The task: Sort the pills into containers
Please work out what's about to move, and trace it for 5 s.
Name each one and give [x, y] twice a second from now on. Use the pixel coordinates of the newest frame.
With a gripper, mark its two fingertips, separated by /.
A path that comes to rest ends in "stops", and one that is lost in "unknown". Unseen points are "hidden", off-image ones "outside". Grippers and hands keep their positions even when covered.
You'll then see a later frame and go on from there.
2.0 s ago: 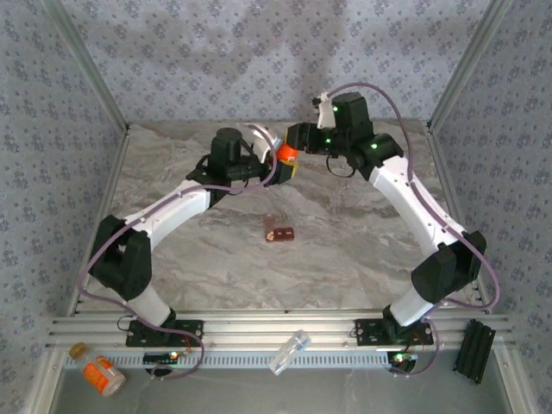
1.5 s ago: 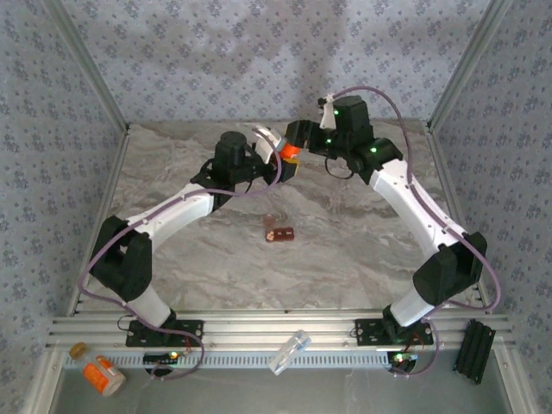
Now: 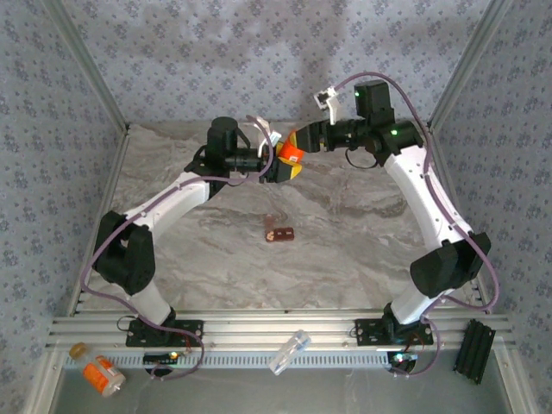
robot's left gripper: [298, 156]/[301, 167] [296, 156]/[302, 167] [291, 155]/[302, 165] [289, 147]/[299, 157] [299, 147]/[303, 158] [300, 154]/[303, 164] [298, 154]/[303, 163] [296, 155]/[307, 163] [296, 146]/[303, 156] [304, 149]/[307, 160] [304, 152]/[307, 162]
robot's right gripper: [292, 139]/[303, 136] [291, 138]/[301, 138] [291, 138]/[302, 141] [313, 118]/[328, 125] [300, 127]/[313, 123] [296, 135]/[303, 133] [290, 134]/[299, 133] [292, 135]/[304, 138] [319, 122]/[337, 125] [299, 132]/[314, 126] [295, 136]/[303, 133]

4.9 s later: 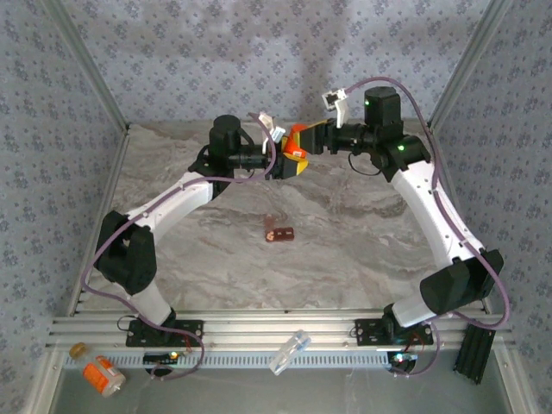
orange pill bottle: [294, 147] [291, 145] [294, 146] [297, 146] [300, 148] [306, 153] [312, 162] [318, 180] [325, 197] [330, 207] [332, 206]
robot's left gripper: [304, 151]/[307, 162] [298, 149]/[304, 159] [292, 148]/[303, 157] [303, 148]/[310, 158] [308, 152]/[311, 163] [308, 154]/[311, 164] [288, 158]/[297, 174] [253, 151]/[277, 169] [234, 157]/[261, 166] [226, 160]/[255, 166] [217, 156]/[245, 157]
robot's right gripper: [294, 137]/[305, 132] [294, 135]/[301, 134] [294, 140]/[302, 142] [315, 129]/[335, 130] [289, 140]/[305, 135] [292, 142]/[300, 139] [320, 147]/[332, 147] [327, 174]/[342, 174] [323, 193]/[338, 192] [320, 194]/[342, 194] [313, 155]/[339, 155]

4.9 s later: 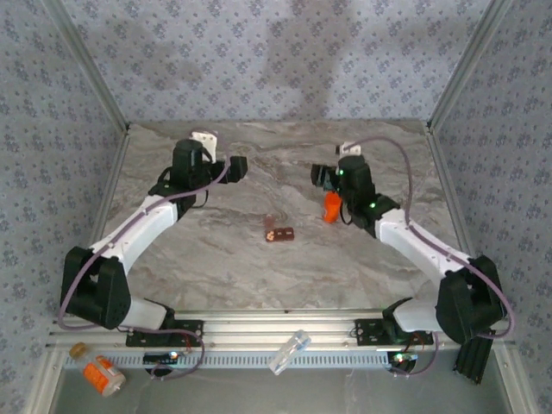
robot's left gripper: [215, 158]/[243, 160] [222, 161]/[249, 164] [230, 179]/[256, 183] [236, 193]/[261, 199] [250, 197]/[252, 198] [255, 199]/[255, 199] [260, 205]/[260, 205] [264, 211]/[264, 211] [266, 212]/[266, 212] [272, 224]/[272, 224] [272, 229]/[272, 229]
robot's right gripper: [318, 166]/[343, 167] [288, 191]/[312, 188] [286, 230]/[308, 226] stops

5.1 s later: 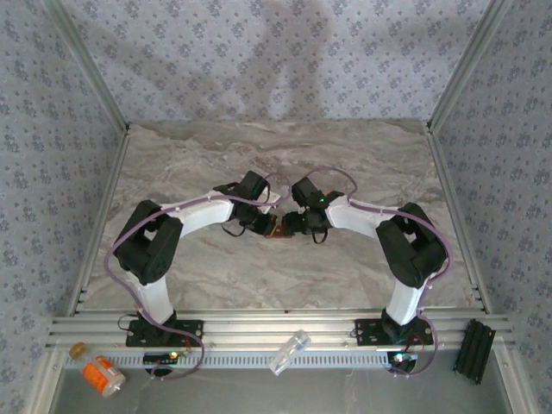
robot's left gripper: [271, 230]/[272, 230] [270, 234]/[270, 234] [269, 233]/[269, 233] [269, 233]/[269, 233] [266, 228]/[270, 230] [250, 179]/[276, 188] [213, 145]/[246, 155] [150, 170]/[184, 170] [156, 203]/[186, 202] [159, 200]/[188, 199] [157, 197]/[186, 195]
robot's right gripper: [289, 229]/[309, 227] [289, 229]/[309, 228] [289, 229]/[309, 228] [289, 229]/[308, 228] [288, 229]/[308, 227] [287, 226]/[308, 225] [304, 160]/[332, 163] [377, 163]/[405, 176] [382, 194]/[412, 202] [369, 204]/[398, 207] [367, 195]/[397, 197]

